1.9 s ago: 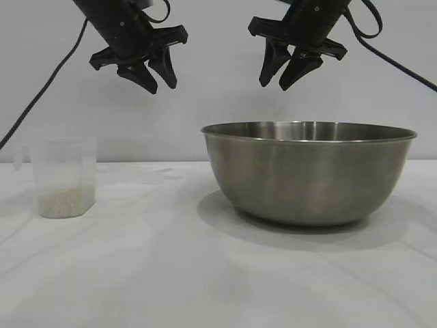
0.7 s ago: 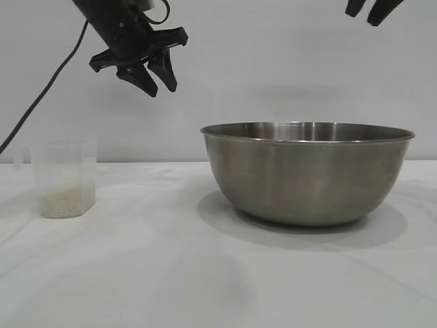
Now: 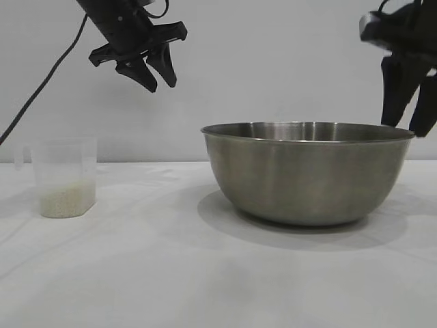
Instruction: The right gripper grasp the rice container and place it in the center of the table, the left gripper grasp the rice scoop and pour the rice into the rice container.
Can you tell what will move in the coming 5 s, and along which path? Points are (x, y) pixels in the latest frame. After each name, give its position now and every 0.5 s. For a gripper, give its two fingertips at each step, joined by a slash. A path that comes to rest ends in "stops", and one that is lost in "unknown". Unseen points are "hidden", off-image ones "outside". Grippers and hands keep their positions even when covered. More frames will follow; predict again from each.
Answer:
stainless steel bowl: (308, 172) (271, 176) (239, 181) (232, 182) stops
robot's left gripper: (162, 91)/(175, 87) (161, 91)/(174, 88) (161, 91)/(174, 88) (161, 91)/(174, 87) (160, 90)/(172, 87) (159, 81)/(172, 78) (160, 82)/(172, 78) (158, 82)/(171, 79) (157, 81)/(169, 79) (146, 19)/(159, 18) (116, 46)/(132, 46)
robot's right gripper: (390, 128)/(410, 135) (375, 171)/(377, 172) (300, 173)/(306, 174) (301, 107)/(329, 114) (426, 27)/outside outside stops

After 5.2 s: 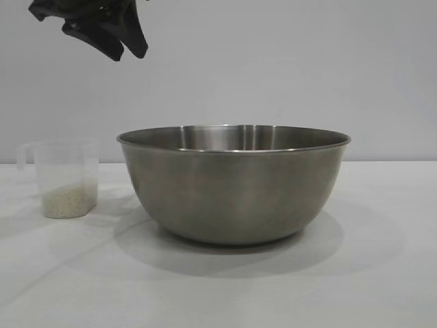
robot's left gripper: (124, 56)/(140, 54) (141, 51)/(157, 47) (152, 39)/(167, 33) (108, 55)/(126, 53) (39, 90)/(59, 88) outside outside outside/(3, 200) (8, 187)/(27, 189) (11, 181)/(29, 183) (13, 182)/(26, 182)

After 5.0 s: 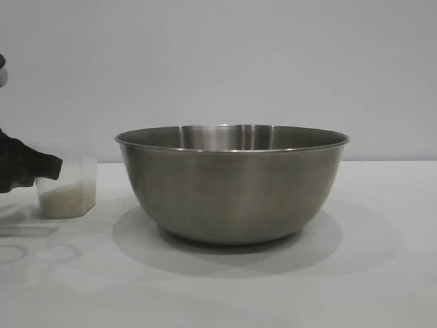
clear plastic measuring cup: (63, 177) (60, 164) (126, 59) (172, 28) (198, 7) (206, 4) (200, 18) (194, 50) (77, 69) (49, 152) (46, 171)
robot's left gripper: (13, 182)/(26, 182) (29, 163)/(29, 163) (118, 22)/(118, 22) outside outside outside outside (204, 27)/(204, 27) (64, 57)/(64, 57) (31, 155)/(31, 155) (19, 167)/(27, 167)

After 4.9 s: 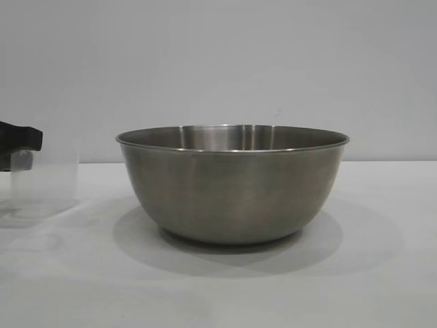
clear plastic measuring cup: (45, 170) (52, 178) stops
robot's left gripper: (19, 167)/(23, 167) (3, 187)/(15, 186) outside outside outside stops

